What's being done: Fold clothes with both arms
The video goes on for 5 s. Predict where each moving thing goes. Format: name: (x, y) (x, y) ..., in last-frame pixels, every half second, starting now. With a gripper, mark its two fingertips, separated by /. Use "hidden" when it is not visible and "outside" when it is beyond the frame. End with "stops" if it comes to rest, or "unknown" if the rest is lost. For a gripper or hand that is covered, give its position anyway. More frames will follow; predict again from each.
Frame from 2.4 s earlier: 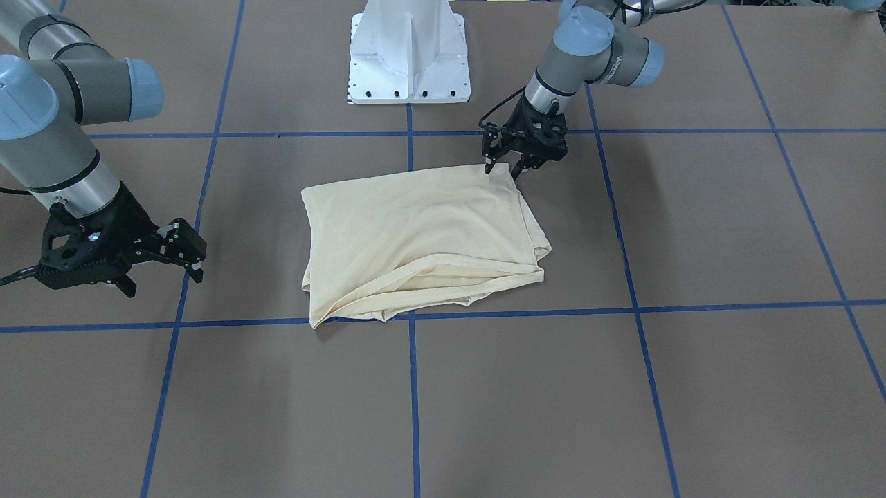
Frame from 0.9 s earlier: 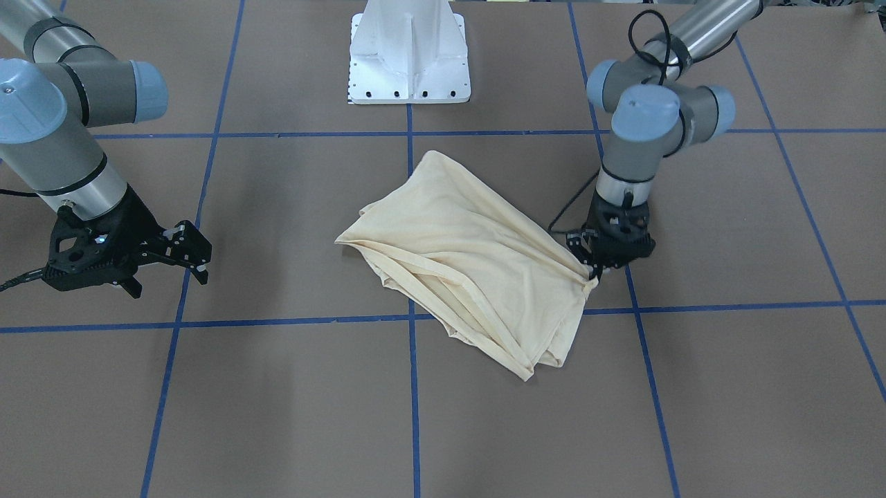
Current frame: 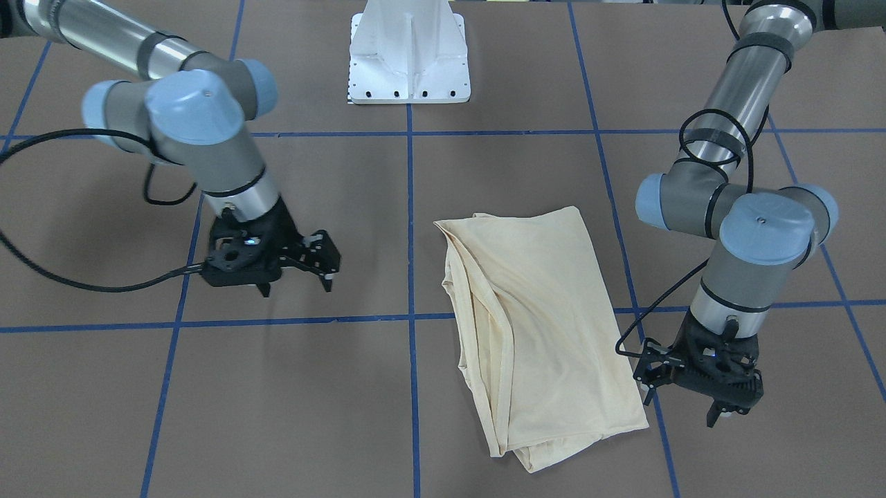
cream cloth garment: (541, 333) (541, 333) (541, 333) (541, 333) (541, 333) (537, 331) (531, 329) (507, 315) (461, 289) (442, 278) (442, 277)
robot's left gripper: (699, 422)/(651, 405) (720, 406)/(657, 383) (724, 402)/(660, 379) stops
robot's right gripper: (321, 288)/(264, 294) (447, 298)/(395, 292) (472, 286)/(429, 280) (468, 282)/(440, 279) (464, 283)/(438, 280) (459, 284)/(444, 282) (453, 281)/(452, 281) (393, 250)/(392, 250) (359, 215)/(358, 215) (373, 212)/(347, 212) (412, 215)/(364, 217)

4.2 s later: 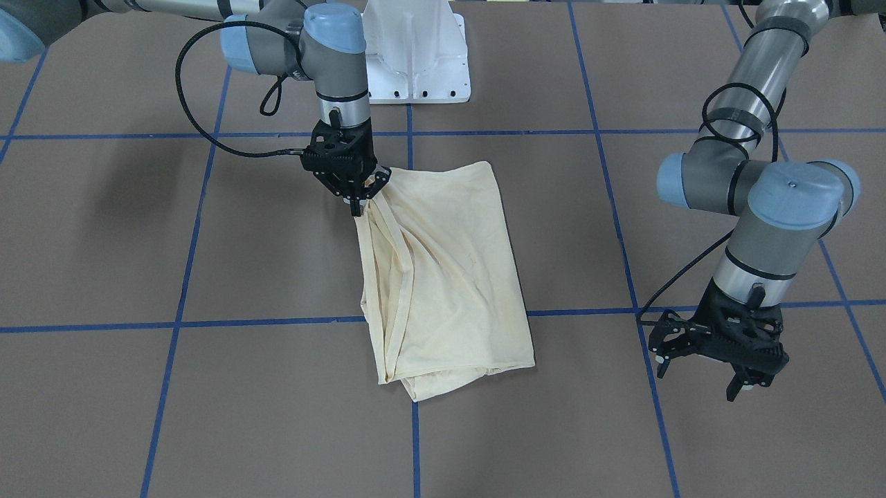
robot's left gripper: (725, 396)/(661, 374) (724, 396)/(660, 374) (724, 396)/(660, 374) (724, 396)/(660, 374) (724, 396)/(660, 374) (724, 396)/(660, 374) (724, 396)/(660, 374) (724, 396)/(660, 374) (716, 392)/(654, 369) (673, 320)/(618, 298) (567, 219)/(523, 204)
robot's right gripper: (356, 214)/(352, 214) (397, 214)/(356, 214) (407, 215)/(361, 220) (390, 217)/(357, 225) (382, 219)/(368, 223) (378, 218)/(375, 218) (369, 214)/(369, 214) (335, 210)/(335, 210) (337, 213)/(317, 216) (340, 223)/(288, 232) (280, 209)/(229, 219)

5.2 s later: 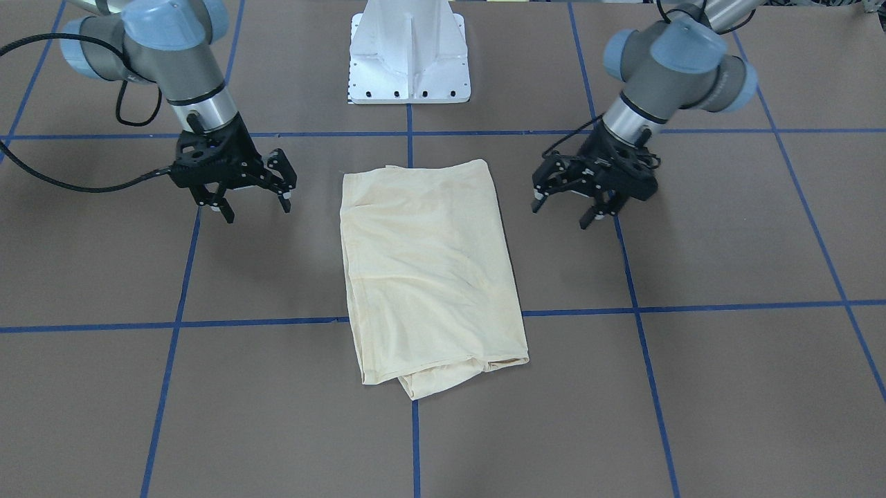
robot's left gripper: (543, 202)/(502, 190) (510, 181)/(475, 175) (491, 175)/(473, 172) (491, 176)/(473, 173) (481, 176)/(476, 175) stops
robot's right gripper: (261, 203)/(211, 214) (242, 196)/(193, 209) (244, 196)/(195, 209) (244, 196)/(195, 210) (246, 196)/(197, 210) (267, 202)/(219, 213) (348, 201)/(303, 198) (390, 191)/(356, 183) (389, 193)/(360, 184) (393, 202)/(367, 193) (395, 202)/(376, 196)

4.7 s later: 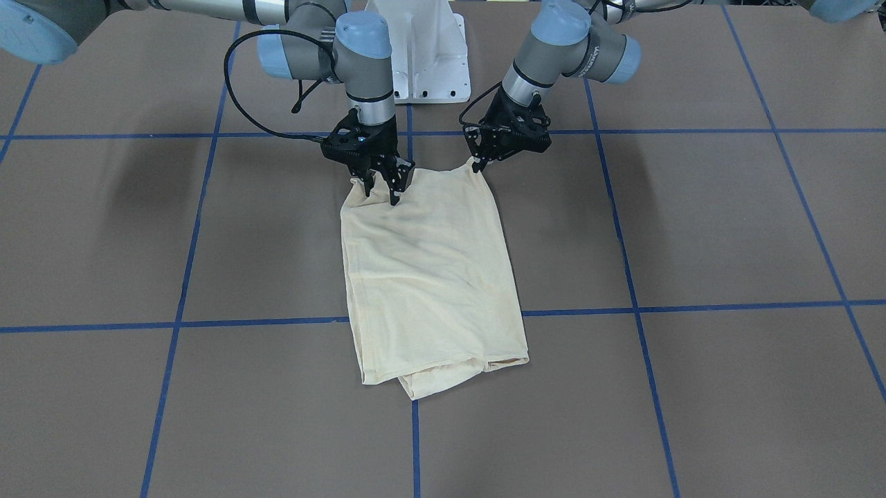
cream cloth garment: (431, 275) (431, 275) (431, 272) (417, 234) (407, 207) (410, 225) (412, 243) (414, 258) stops
robot's left gripper: (476, 172)/(475, 172) (476, 171)/(475, 171) (472, 161)/(471, 161) (465, 105)/(464, 104) (461, 108)/(461, 108) (469, 158)/(468, 158) (484, 221)/(483, 221) (494, 251)/(493, 251) (512, 277)/(498, 275) (581, 290)/(530, 272) (589, 291)/(537, 272)
robot's right gripper: (396, 203)/(371, 195) (388, 199)/(384, 197) (384, 191)/(382, 191) (368, 129)/(366, 129) (363, 134)/(361, 134) (371, 179)/(369, 178) (379, 228)/(377, 228) (388, 265)/(385, 264) (390, 279)/(367, 273) (431, 252)/(380, 243) (436, 239)/(393, 231)

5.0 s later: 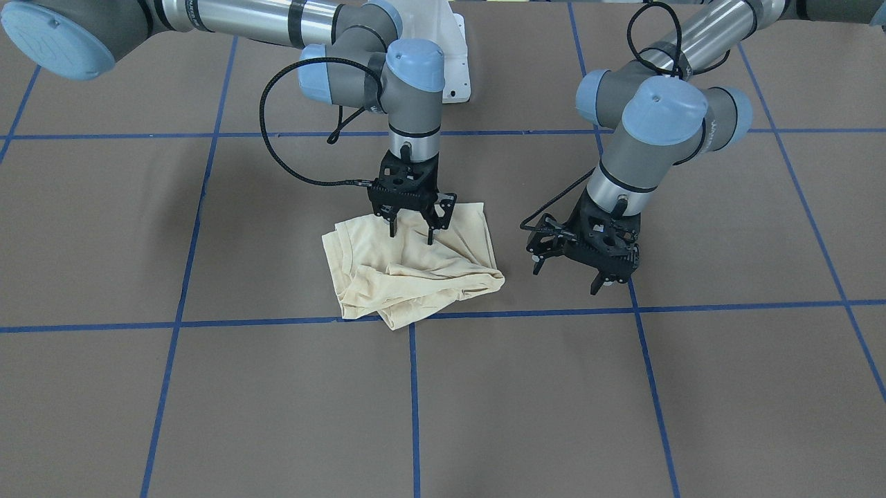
robot's left gripper: (590, 291)/(537, 272) (592, 290)/(540, 272) (593, 289)/(541, 271) (600, 277)/(548, 258) (666, 240)/(611, 221) (850, 231)/(779, 210) outside outside outside outside outside
robot's right gripper: (435, 240)/(393, 232) (402, 288)/(373, 283) (388, 346)/(353, 342) (393, 346)/(337, 342) (265, 280)/(203, 282) (37, 219)/outside outside outside outside stops

